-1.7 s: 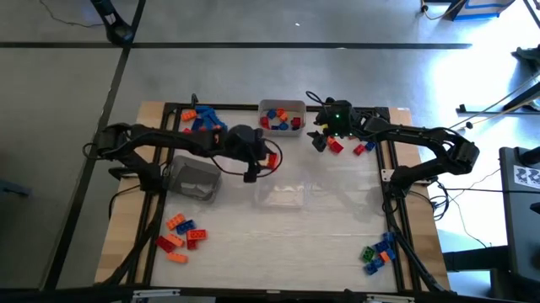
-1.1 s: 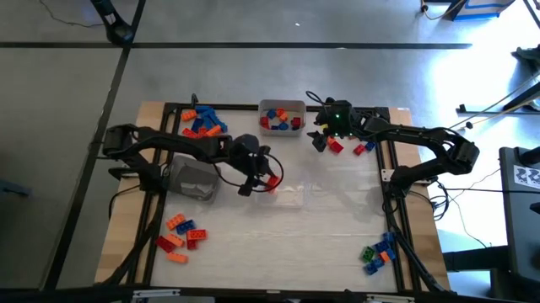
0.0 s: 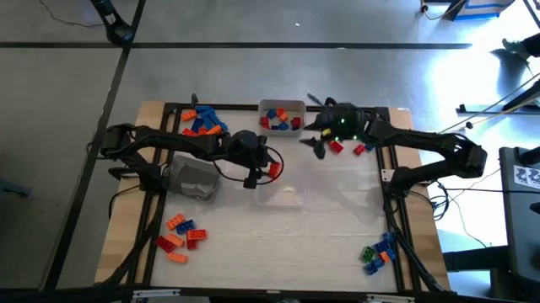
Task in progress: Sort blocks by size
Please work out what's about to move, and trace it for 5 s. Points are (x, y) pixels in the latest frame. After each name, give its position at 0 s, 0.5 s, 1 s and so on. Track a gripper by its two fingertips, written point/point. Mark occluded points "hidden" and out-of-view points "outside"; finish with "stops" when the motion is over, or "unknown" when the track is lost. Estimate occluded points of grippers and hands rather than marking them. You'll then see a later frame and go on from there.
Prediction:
orange brick: (274, 170) (277, 177) (278, 182) stops
orange brick: (213, 130) (213, 130) (213, 130) hidden hidden hidden hidden (217, 131) (229, 129) (244, 139) (261, 161)
robot's left gripper: (276, 164)/(274, 174) (279, 172)/(277, 182) (279, 172)/(276, 182) (238, 131)/(242, 140) (214, 121)/(220, 128) (210, 123)/(215, 130) (213, 128)/(218, 135) (214, 134)/(218, 139) (222, 129)/(224, 132) (246, 140)/(246, 144) (263, 165)/(263, 169)
robot's right gripper: (299, 143)/(302, 131) (280, 171)/(281, 157) (281, 175)/(283, 161) (305, 151)/(312, 138) stops

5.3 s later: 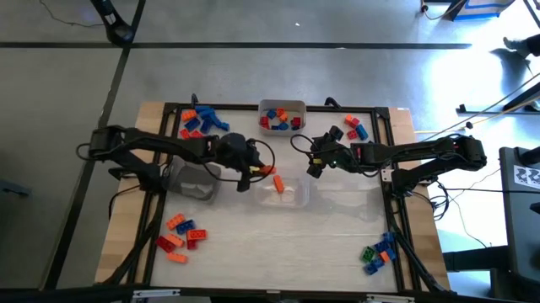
orange brick: (267, 170) (271, 177) (267, 189) stops
red-orange brick: (198, 136) (198, 136) (198, 136) hidden (198, 136) hidden hidden (232, 154) (234, 158) (234, 158) hidden
robot's left gripper: (267, 170)/(267, 175) (271, 176)/(270, 181) (268, 169)/(267, 180) (227, 128)/(232, 138) (200, 129)/(208, 135) (197, 136)/(205, 142) (211, 142)/(217, 149) (234, 152)/(238, 160) (235, 147)/(230, 156) (236, 151)/(230, 159) (237, 152)/(231, 160)

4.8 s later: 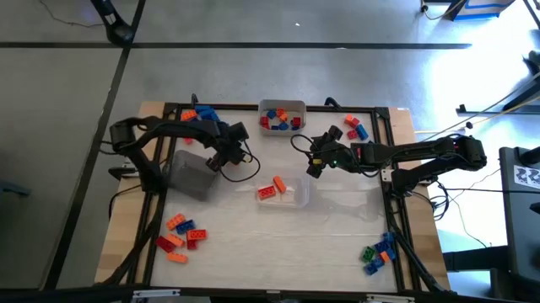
robot's left gripper: (236, 152)/(229, 160) (237, 152)/(232, 160) (235, 156)/(233, 159) (235, 155)/(233, 158) (247, 157)/(245, 162) (268, 176)/(265, 181) (273, 179)/(270, 186) (263, 169)/(259, 181) (228, 140)/(231, 151) (211, 114)/(219, 121) (194, 117)/(204, 122)

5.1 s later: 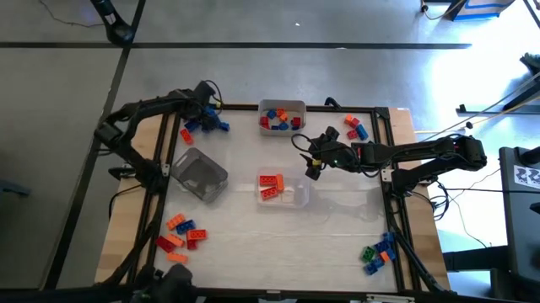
blue brick: (223, 126) (223, 126) (223, 126) (223, 126) (223, 126) (223, 126) (225, 129) (226, 130) (233, 125) (256, 118) (269, 117)
robot's left gripper: (194, 115)/(204, 120) (191, 110)/(200, 113) (193, 112)/(202, 115) (196, 108)/(205, 112) (218, 117)/(224, 125) (221, 120)/(225, 129) (225, 125)/(227, 134) (227, 129)/(228, 132) (233, 122)/(234, 125) (259, 117)/(260, 121) (270, 118)/(271, 122)

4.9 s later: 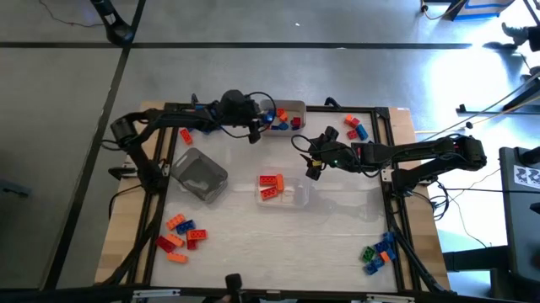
blue brick: (217, 123) (217, 123) (217, 123) (217, 123) (217, 123) (217, 123) hidden hidden hidden hidden (237, 137)
robot's left gripper: (269, 118)/(270, 123) (278, 114)/(279, 118) (276, 113)/(279, 120) (261, 106)/(265, 115) (225, 105)/(230, 113) (217, 113)/(223, 118) (216, 118)/(223, 123) (216, 120)/(224, 124) (221, 123)/(228, 128) (229, 130)/(234, 137) (228, 128)/(236, 134)

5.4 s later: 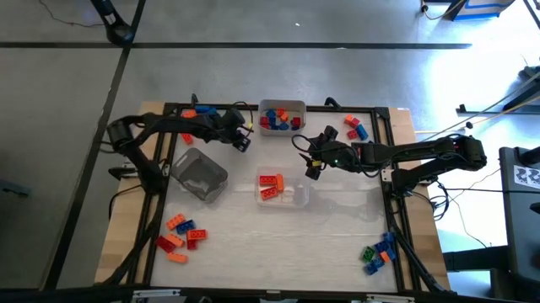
blue brick: hidden hidden hidden hidden (253, 148) (256, 161) (259, 174) (262, 184) stops
robot's left gripper: (234, 134)/(242, 139) (234, 134)/(241, 139) (232, 137)/(236, 142) (236, 137)/(240, 142) (255, 150)/(257, 157) (270, 170)/(270, 177) (274, 170)/(274, 180) (259, 159)/(260, 171) (254, 157)/(254, 169) stops
robot's right gripper: (300, 153)/(307, 140) (301, 153)/(307, 140) (301, 154)/(307, 140) (301, 154)/(307, 140) (301, 153)/(307, 140) (301, 154)/(307, 140) (300, 154)/(307, 141) (310, 141)/(319, 129) (334, 128)/(345, 121) (342, 133)/(354, 128) (343, 138)/(355, 134)

